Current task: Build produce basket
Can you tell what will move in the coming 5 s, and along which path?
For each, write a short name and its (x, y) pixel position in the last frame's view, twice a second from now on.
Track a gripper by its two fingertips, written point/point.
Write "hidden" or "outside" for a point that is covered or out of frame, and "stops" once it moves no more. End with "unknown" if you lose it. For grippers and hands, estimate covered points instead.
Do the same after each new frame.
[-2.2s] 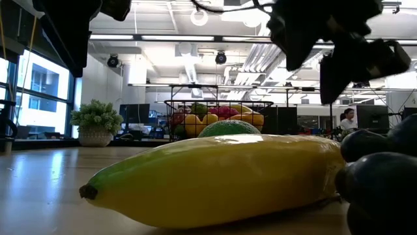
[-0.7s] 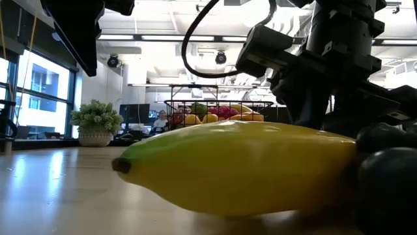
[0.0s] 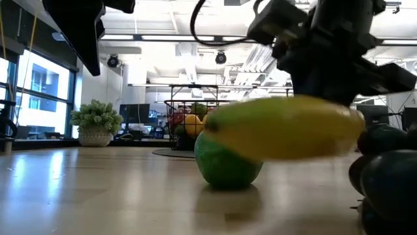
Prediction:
yellow banana: (287, 128) (267, 67) (251, 60) (252, 77) (255, 95) (251, 101) stops
robot's left gripper: (96, 76)/(93, 71) (115, 80)/(115, 79) (131, 87)/(137, 89) (136, 90)/(146, 92) (138, 91)/(149, 92) (138, 91)/(149, 92) (138, 91)/(149, 92) (138, 91)/(148, 92) (134, 90)/(144, 91) (122, 66)/(129, 62) (84, 66)/(78, 59)
robot's right gripper: (304, 130)/(318, 136) (278, 69)/(287, 76) (255, 51)/(260, 55) (255, 59)/(258, 61) (251, 83)/(253, 83) (243, 91)/(246, 91) (243, 93)/(248, 93) (242, 83)/(250, 85) (247, 65)/(255, 68) (252, 59)/(261, 65) (263, 32)/(273, 45)

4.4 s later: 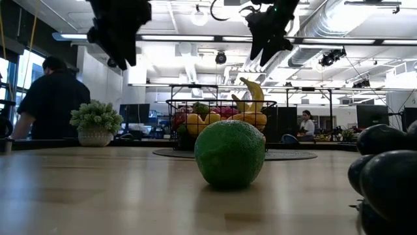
dark grape bunch: (394, 179) (394, 179) (394, 179) (394, 179) (395, 179) (402, 181) (404, 148) (403, 106) (403, 64) (300, 46) (220, 54)
robot's left gripper: (126, 70)/(134, 67) (93, 64)/(91, 59) (49, 63)/(33, 53) (25, 58)/(1, 43) (25, 58)/(3, 43) (25, 58)/(6, 43) (28, 58)/(9, 44) (30, 59)/(12, 45) (33, 58)/(10, 45) (35, 58)/(6, 45) (45, 61)/(25, 50)
robot's right gripper: (251, 61)/(260, 66) (260, 40)/(271, 51) outside/(305, 12) outside/(336, 9) outside outside/(410, 138) outside outside outside (283, 35)/(283, 35) (212, 56)/(212, 56)

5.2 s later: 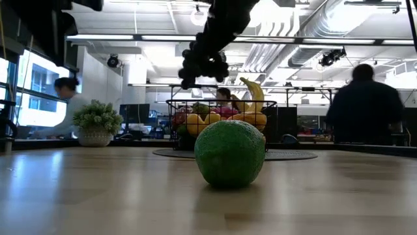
dark grape bunch: (204, 64) (210, 76) (214, 90) (214, 103) (211, 105) stops
robot's left gripper: (59, 66)/(50, 57) (82, 73)/(85, 66) (90, 77)/(102, 71) (120, 71)/(133, 60) (121, 70)/(134, 59) (113, 68)/(124, 54) (91, 64)/(89, 47) (50, 61)/(32, 44) (37, 49)/(12, 23) (57, 51)/(42, 27) (124, 8)/outside
robot's right gripper: (201, 62)/(201, 62) (201, 74)/(201, 74) (209, 91)/(209, 91) (212, 99)/(211, 98) (215, 89)/(214, 87) (218, 61)/(221, 64) (228, 48)/(232, 57) (234, 13)/(234, 28) outside/(246, 8) outside/(276, 12) (261, 16)/(266, 24)

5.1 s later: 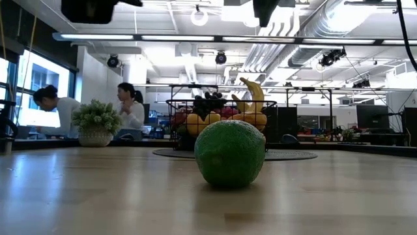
green lime: (230, 154) (230, 154) (230, 154) (230, 154) (235, 155) (241, 155) (238, 155) (236, 155) (240, 155) (240, 154) (223, 149)
robot's left gripper: (137, 3)/outside outside (184, 11)/outside (194, 61)/(216, 17) (205, 102)/(234, 61) (208, 145)/(240, 114) (207, 158)/(237, 133) (205, 159)/(229, 140) (216, 152)/(227, 143) (221, 148)/(221, 148) (190, 150)/(190, 150)
robot's right gripper: (259, 19)/(264, 27) (252, 32)/(258, 37) (252, 32)/(258, 37) (252, 32)/(258, 37) (251, 32)/(258, 37) (251, 32)/(257, 37) (250, 32)/(257, 37) (249, 32)/(257, 37) (249, 32)/(257, 37) (250, 32)/(257, 37) (255, 26)/(263, 34)

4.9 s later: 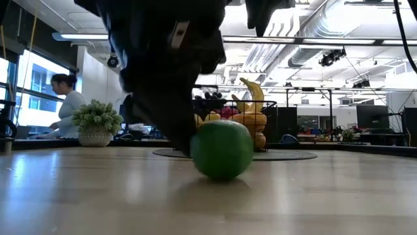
green lime: (222, 149) (229, 148) (231, 149) (224, 148) (218, 148) (218, 148) (218, 148) (217, 146) (204, 118) (192, 80) (198, 87)
robot's left gripper: (194, 153)/(194, 153) (160, 149)/(160, 149) (114, 108)/(114, 108) (112, 69)/(112, 69) (114, 47)/(114, 47) (110, 48)/(111, 45) (92, 53)/(92, 49) (83, 44)/(81, 40) (87, 14)/(86, 8) (98, 13)/(97, 8) (104, 20)/(103, 17)
robot's right gripper: (252, 30)/(260, 36) outside/(279, 12) outside outside outside/(218, 12) (238, 101)/(221, 108) (229, 146)/(217, 144) (218, 147)/(219, 149) (194, 113)/(201, 118) (187, 73)/(192, 77) (196, 81)/(200, 83)

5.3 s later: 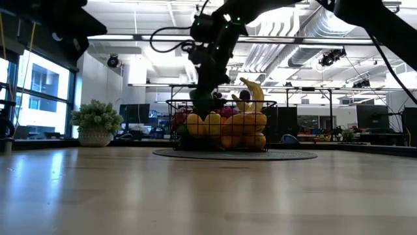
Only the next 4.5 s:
robot's left gripper: (106, 31)/(106, 29) (106, 38)/(106, 38) (103, 20)/(103, 20) (102, 19)/(102, 19) (97, 34)/(97, 34) (99, 41)/(99, 41) stops
robot's right gripper: (198, 96)/(202, 98) (200, 103)/(207, 105) (199, 84)/(207, 89) (196, 40)/(204, 49) outside/(209, 9) outside outside/(288, 1) (316, 44)/(313, 55) (329, 56)/(326, 69) (326, 73)/(323, 86)

